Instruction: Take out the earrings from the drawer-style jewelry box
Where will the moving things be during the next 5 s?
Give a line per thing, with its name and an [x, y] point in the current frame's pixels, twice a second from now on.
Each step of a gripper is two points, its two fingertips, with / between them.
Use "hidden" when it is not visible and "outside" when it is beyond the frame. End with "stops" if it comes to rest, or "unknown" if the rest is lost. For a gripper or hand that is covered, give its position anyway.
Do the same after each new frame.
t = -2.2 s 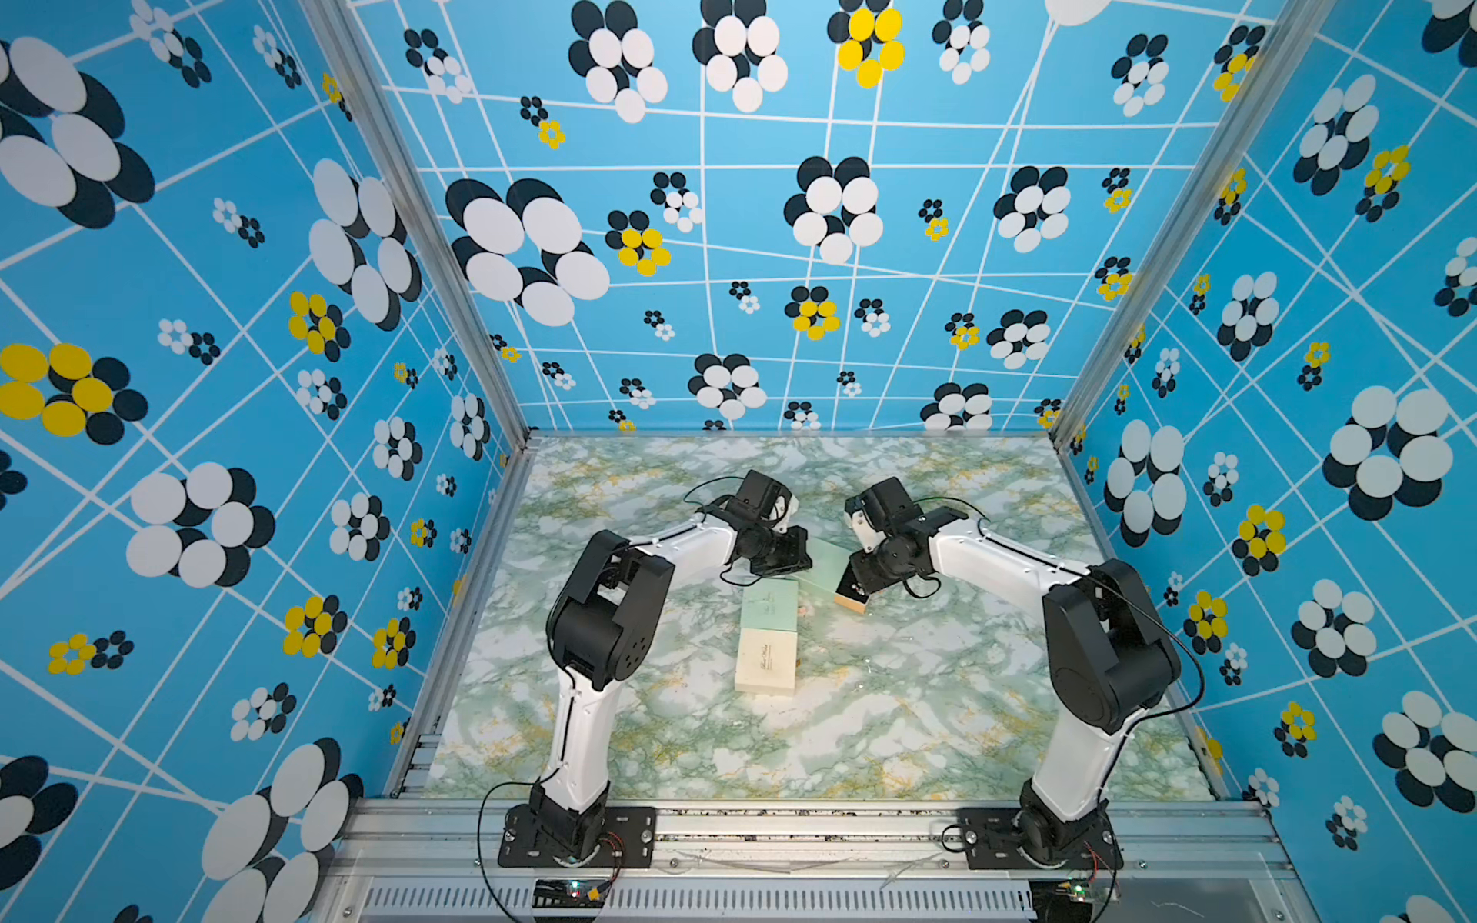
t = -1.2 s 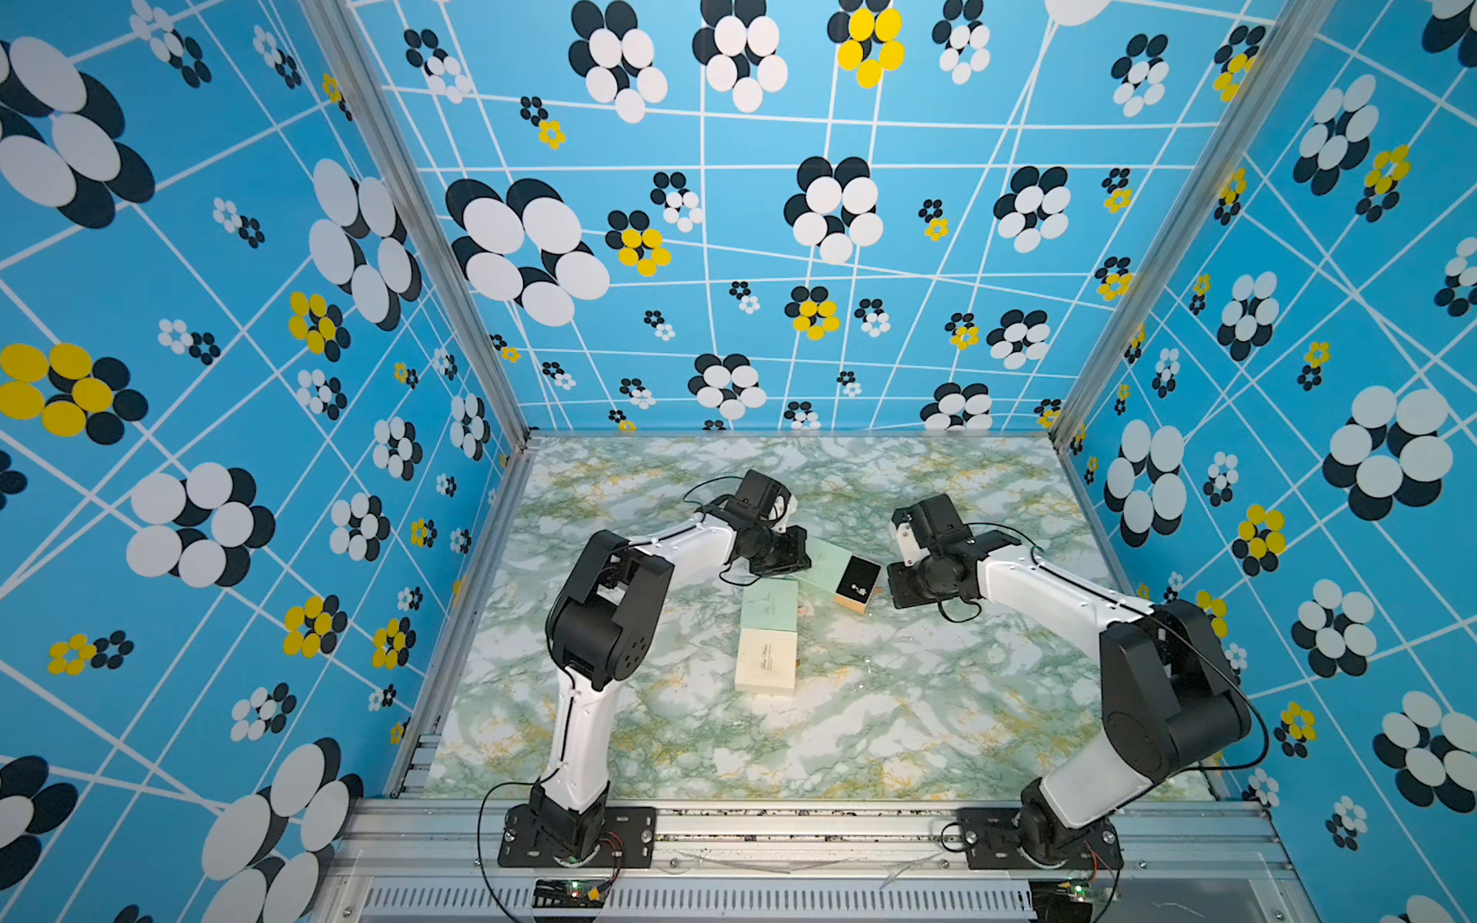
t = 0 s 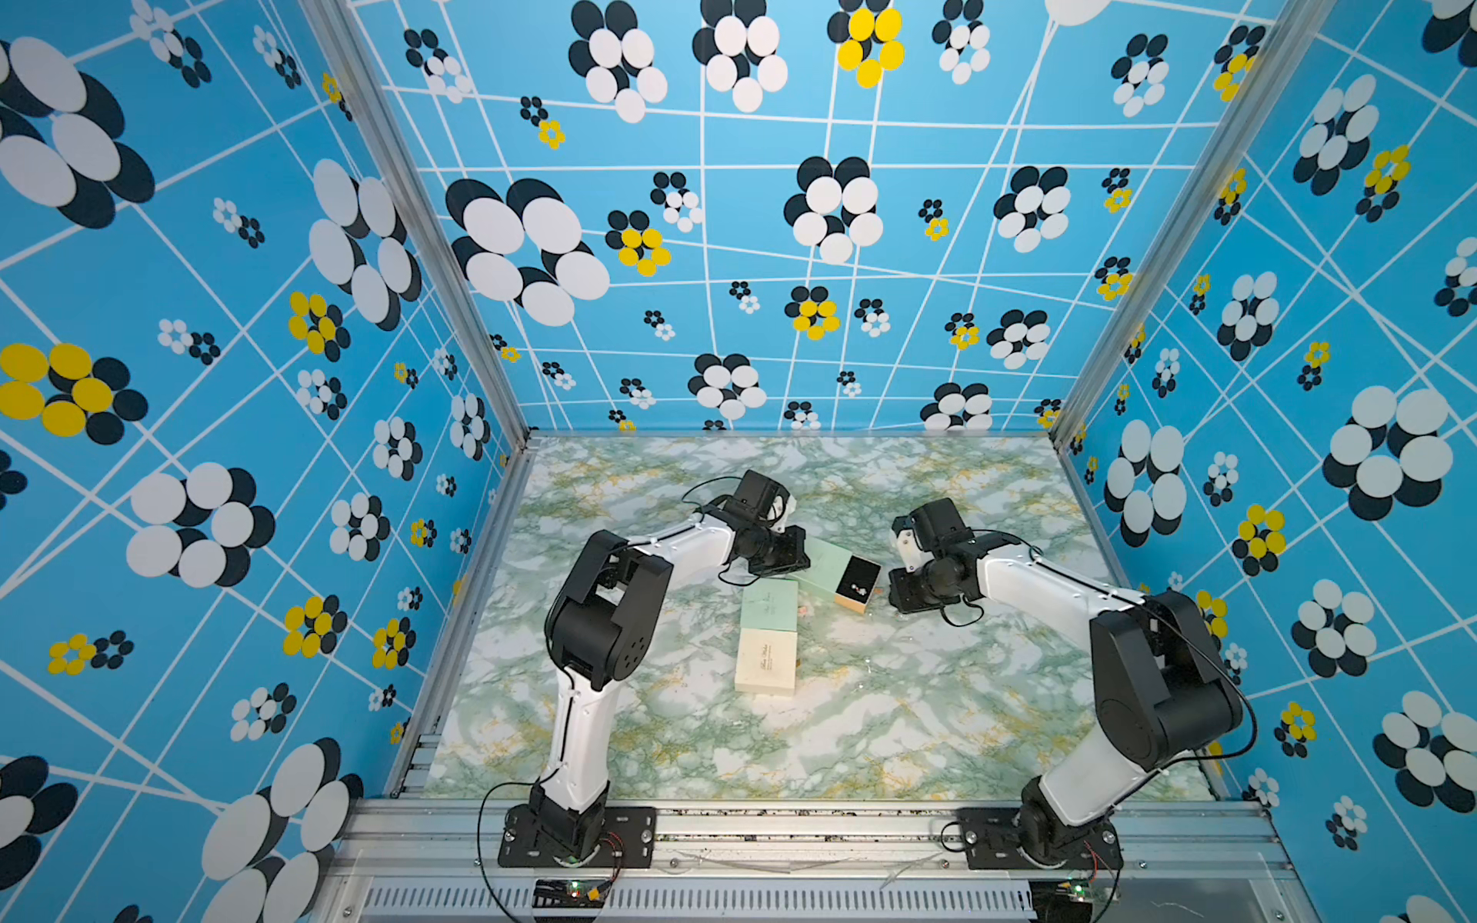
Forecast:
robot's right gripper: [891, 601]/[903, 599] [860, 572]/[871, 567] [852, 580]/[862, 575] [851, 585]/[859, 580] stops

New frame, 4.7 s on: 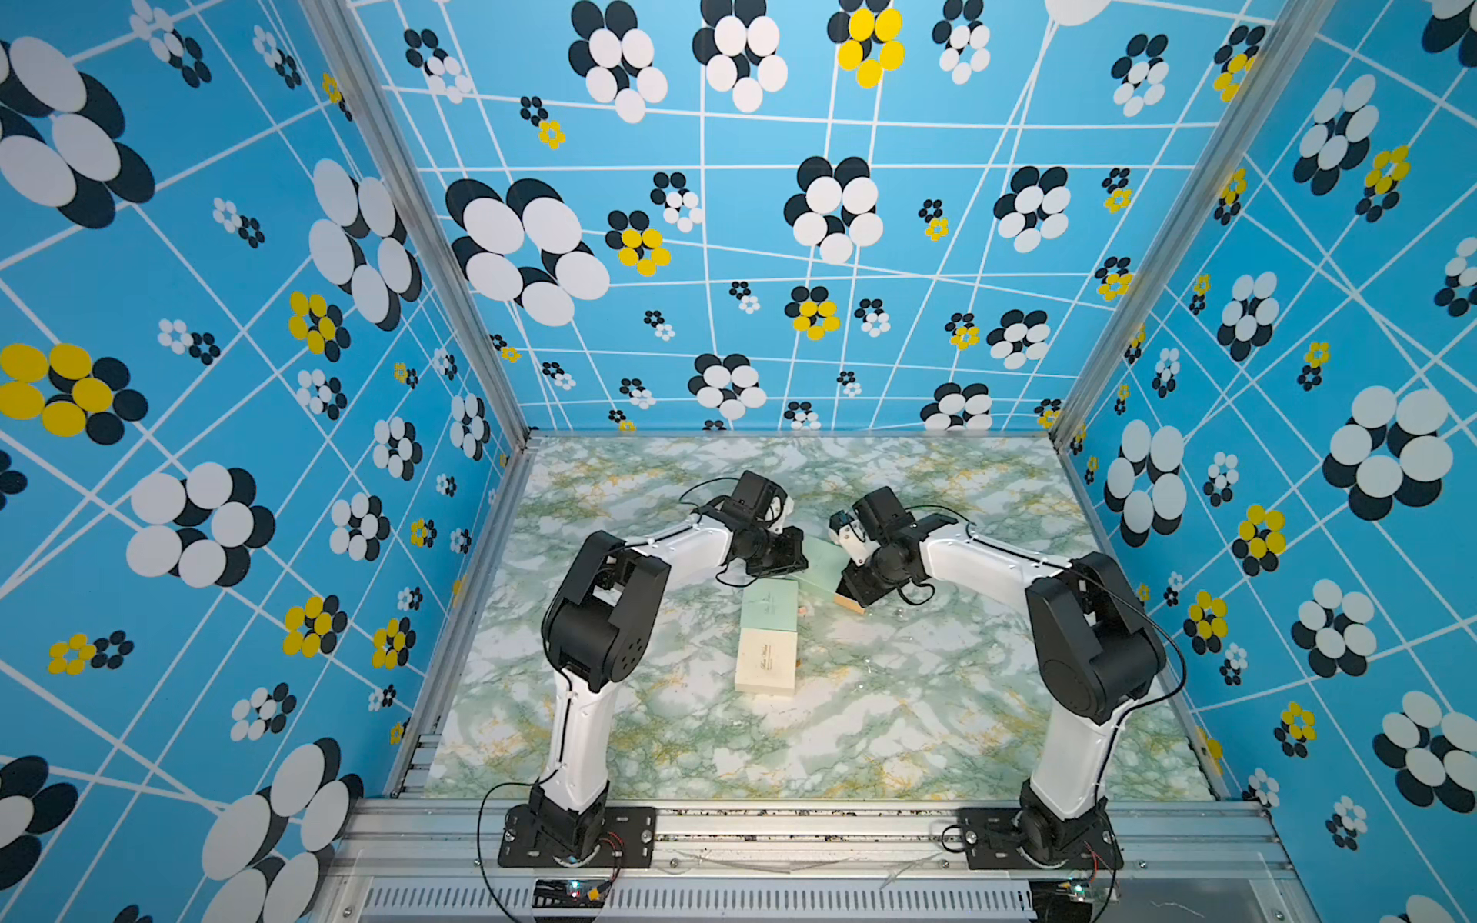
robot's right gripper: [854, 589]/[857, 588] [854, 589]/[856, 587] [854, 588]/[856, 587] [853, 584]/[854, 583] [856, 584]/[858, 583] [863, 580]/[864, 580] [880, 569]/[882, 569] [894, 598]/[895, 597] [894, 610]/[896, 610] stops

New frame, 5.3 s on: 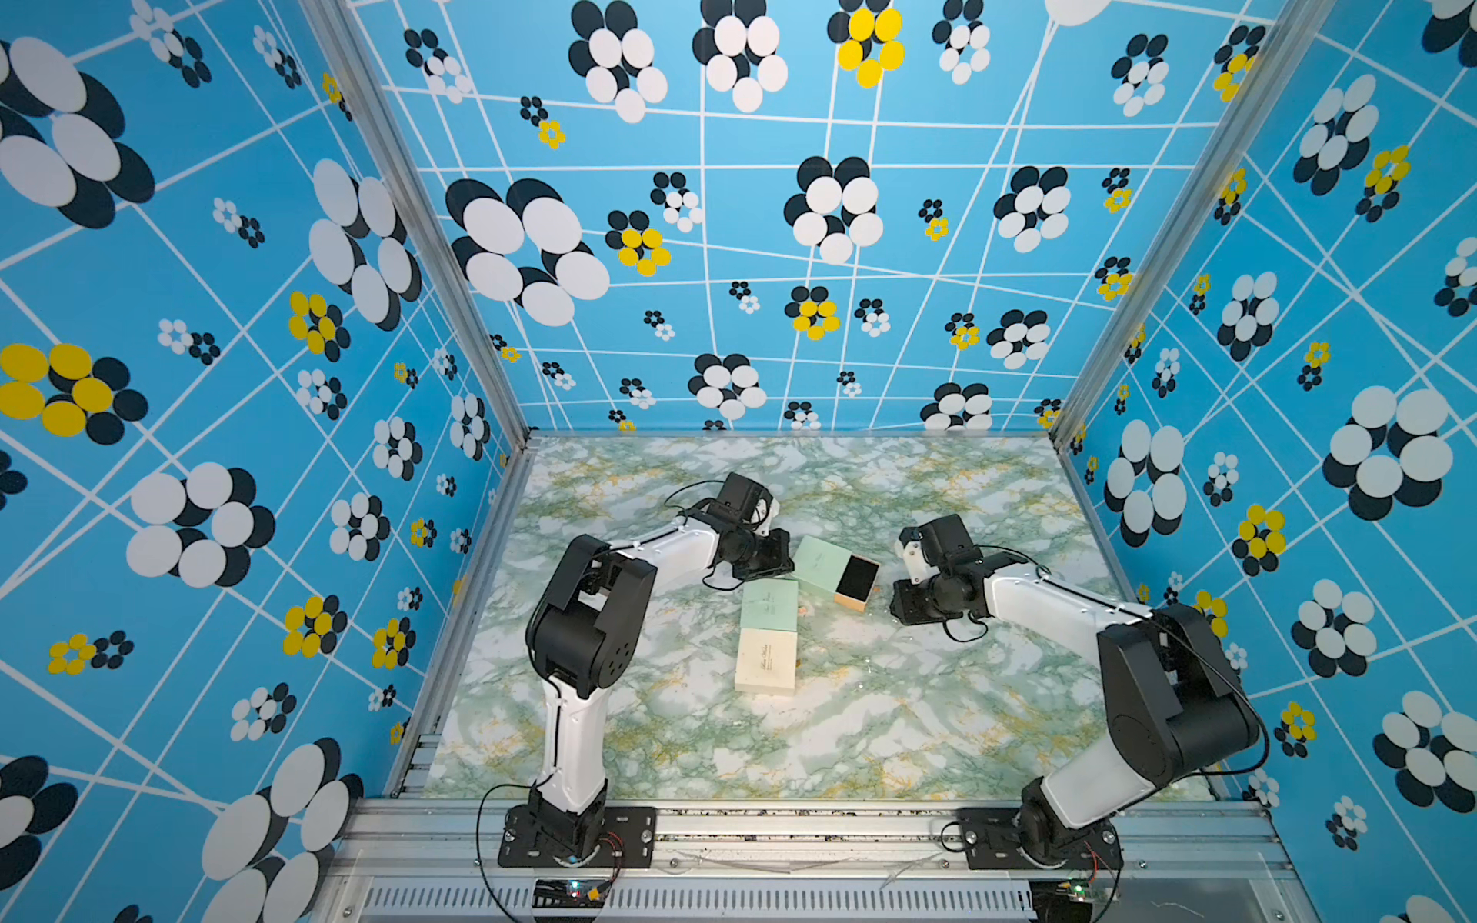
mint green drawer-style jewelry box: [833, 572] [833, 572] [831, 572] [831, 572] [831, 571] [826, 570] [817, 565] [807, 564] [797, 567] stops
robot's left gripper: [792, 567]/[793, 567] [789, 555]/[789, 554] [769, 535]/[769, 535] [779, 554]/[779, 554] [788, 560]/[788, 560] [789, 560]/[789, 560] [789, 562]/[789, 562] [782, 566]/[782, 566] [767, 566]/[767, 566] [754, 562]/[754, 562] [708, 533]/[727, 531]
robot's right gripper: [892, 610]/[905, 608] [897, 595]/[913, 593] [894, 582]/[910, 582] [888, 585]/[903, 585] [881, 585]/[895, 586] [867, 578]/[879, 578] [844, 569]/[857, 569] [834, 564]/[846, 564] [821, 573]/[833, 572] [822, 569]/[836, 568] [898, 547]/[917, 544]

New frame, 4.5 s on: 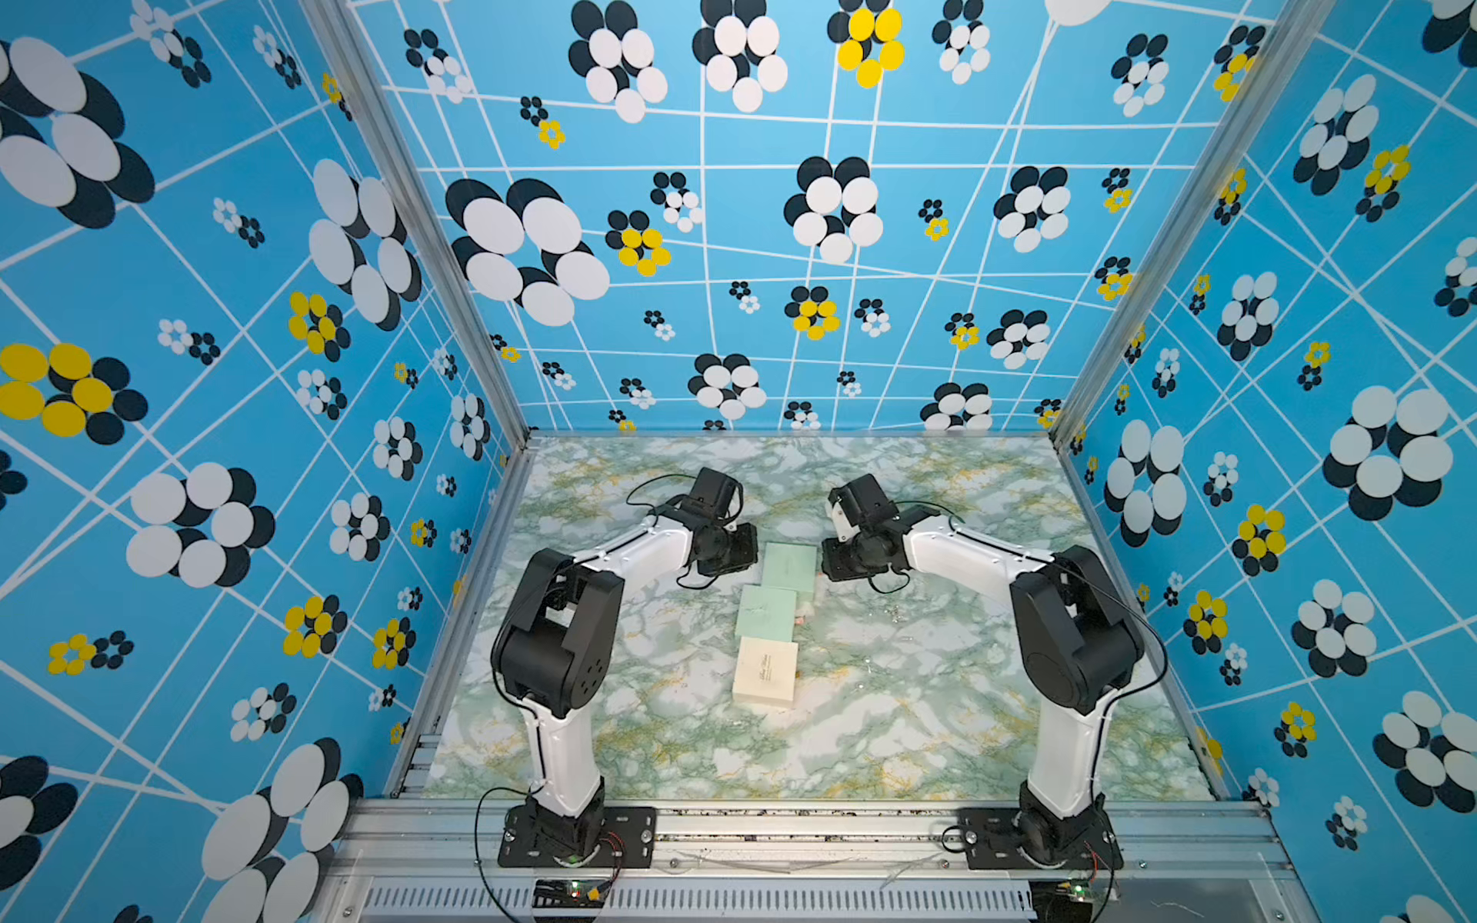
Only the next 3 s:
robot's left gripper: [752, 559]/[753, 559] [703, 534]/[726, 532] [622, 541]/[677, 533] [592, 555]/[649, 546] stops
robot's right gripper: [824, 567]/[839, 565] [905, 547]/[925, 544] [958, 554]/[996, 553] [955, 564]/[999, 563] [976, 555]/[1022, 561] [971, 547]/[1028, 555] [978, 552]/[1036, 563]

